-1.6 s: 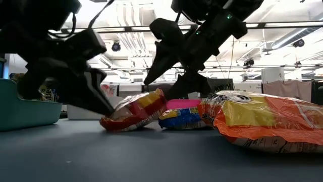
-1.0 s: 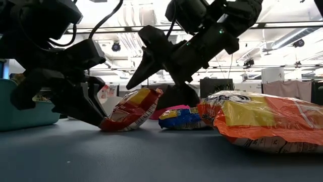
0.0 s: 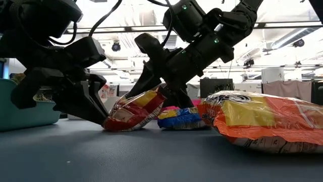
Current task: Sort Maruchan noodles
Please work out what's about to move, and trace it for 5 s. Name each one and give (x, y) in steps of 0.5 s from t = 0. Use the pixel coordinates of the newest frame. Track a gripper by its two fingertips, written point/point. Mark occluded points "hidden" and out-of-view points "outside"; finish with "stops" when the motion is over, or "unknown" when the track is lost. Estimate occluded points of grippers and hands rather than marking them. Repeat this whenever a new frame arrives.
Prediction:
red noodle packet: (134, 111) (136, 109) (137, 90) (162, 63) (172, 73) (169, 86) (169, 96) (166, 102) stops
robot's left gripper: (110, 121)/(108, 122) (105, 104)/(103, 105) (108, 54)/(107, 54) (109, 29)/(109, 30) (114, 26)/(114, 27) (114, 30)/(114, 31) stops
robot's right gripper: (129, 102)/(137, 111) (130, 94)/(136, 101) (131, 78)/(135, 82) (163, 46)/(166, 48) (171, 63)/(174, 64) (168, 78)/(171, 78) (168, 86)/(172, 86) (166, 94)/(169, 94) (162, 94)/(169, 93) (160, 86)/(167, 86) (167, 90)/(168, 90)

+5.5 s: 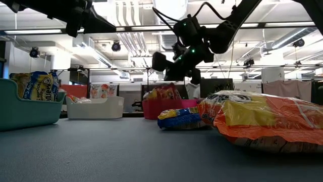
robot's left gripper: (116, 29)/(116, 30) (116, 28)/(116, 29) (116, 28)/(116, 29) (116, 28)/(116, 29) (116, 28)/(116, 29) (116, 28)/(116, 29) (116, 28)/(116, 29) (116, 29)/(116, 28) (128, 31)/(128, 31) (162, 43)/(162, 42) (172, 90)/(172, 90)
robot's right gripper: (165, 79)/(165, 79) (178, 80)/(178, 80) (176, 95)/(176, 95) (167, 82)/(167, 82) (183, 65)/(183, 65) (233, 91)/(233, 91) (284, 100)/(284, 100) (271, 110)/(271, 110) (228, 79)/(228, 79) (275, 90)/(275, 90) (236, 77)/(237, 78)

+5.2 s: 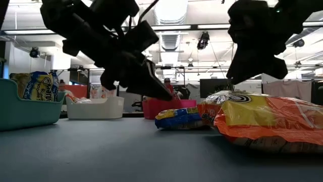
blue and yellow noodle packet: (183, 118) (184, 118) (183, 113) (183, 111) (184, 109) (177, 97) (169, 69) (165, 39) (161, 34) (152, 37) (130, 34)
robot's left gripper: (171, 97)/(171, 98) (167, 111)/(166, 111) (160, 117)/(160, 118) (159, 118)/(158, 119) (160, 118)/(159, 118) (149, 94)/(148, 94) (134, 25)/(132, 23) (134, 31)/(129, 21) (153, 38)/(149, 23) (153, 39)/(151, 34) (149, 38)/(146, 33)
robot's right gripper: (228, 78)/(231, 83) (207, 89)/(221, 103) (194, 99)/(211, 115) (175, 100)/(192, 119) (178, 103)/(187, 114) (174, 97)/(180, 105) (168, 55)/(170, 64) (164, 29)/(165, 35) (161, 26)/(163, 31) (160, 30)/(163, 35) (163, 15)/(166, 25)

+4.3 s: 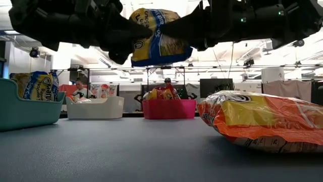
blue and yellow noodle packet: (161, 37) (139, 35) (117, 33) (73, 35) (17, 58) (3, 77) (9, 83) (16, 89) (23, 100) (23, 100) (21, 102)
robot's left gripper: (154, 41)/(151, 33) (152, 39)/(150, 32) (136, 35)/(133, 29) (73, 35)/(67, 30) (11, 54)/(0, 49) outside (4, 77)/outside (26, 62)/outside (25, 67)/(22, 67) (20, 85)/(20, 85) outside
robot's right gripper: (161, 30)/(163, 34) (159, 21)/(163, 30) (175, 3)/(176, 16) (186, 2)/(185, 15) (186, 6)/(186, 18) (186, 6)/(186, 18) (186, 7)/(185, 18) (186, 7)/(186, 19) (187, 10)/(186, 21) stops

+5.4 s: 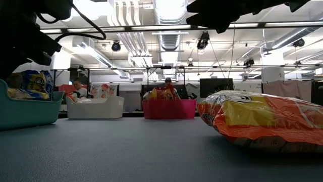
orange noodle packet: hidden hidden hidden hidden hidden hidden hidden (206, 115) (188, 115) (183, 115) (183, 115)
blue soy sauce noodle packet: hidden hidden hidden hidden hidden hidden hidden (216, 119) (205, 119) stops
robot's left gripper: outside (40, 58)/(40, 58) (118, 13)/(118, 13) (135, 52)/(135, 52) (137, 59)/(137, 59) (133, 68)/(133, 68) (134, 67)/(134, 67) (137, 72)/(137, 72) (141, 67)/(141, 67) (144, 65)/(145, 64) (157, 74)/(158, 72)
robot's right gripper: (187, 10)/(186, 21) (187, 12)/(187, 26) (204, 52)/(210, 66) (257, 100)/(269, 102) (270, 103)/(279, 104) (264, 112)/(268, 112) (212, 78)/(214, 79) (250, 108)/(251, 108) (204, 102)/(206, 103) (202, 96)/(204, 96) (203, 102)/(204, 102)

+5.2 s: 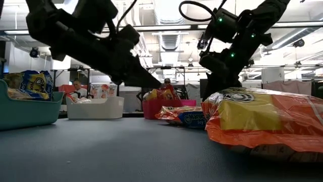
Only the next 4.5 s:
orange noodle packet: (183, 115) (182, 115) (182, 116) (181, 116) (180, 115) (178, 114) (178, 112) (182, 109) (184, 105) (185, 103)
robot's left gripper: (158, 85)/(159, 84) (166, 91)/(167, 91) (171, 102)/(172, 102) (168, 117)/(169, 117) (163, 121)/(164, 121) (162, 121)/(164, 121) (164, 118)/(165, 119) (167, 113)/(168, 113) (169, 106)/(170, 106) (169, 105)/(173, 105)
robot's right gripper: (203, 103)/(204, 103) (203, 103)/(205, 104) (200, 96)/(206, 101) (197, 95)/(205, 103) (202, 102)/(210, 113) (188, 103)/(194, 119) (186, 102)/(190, 116) (187, 103)/(190, 112) (188, 97)/(190, 104) (188, 96)/(189, 103)

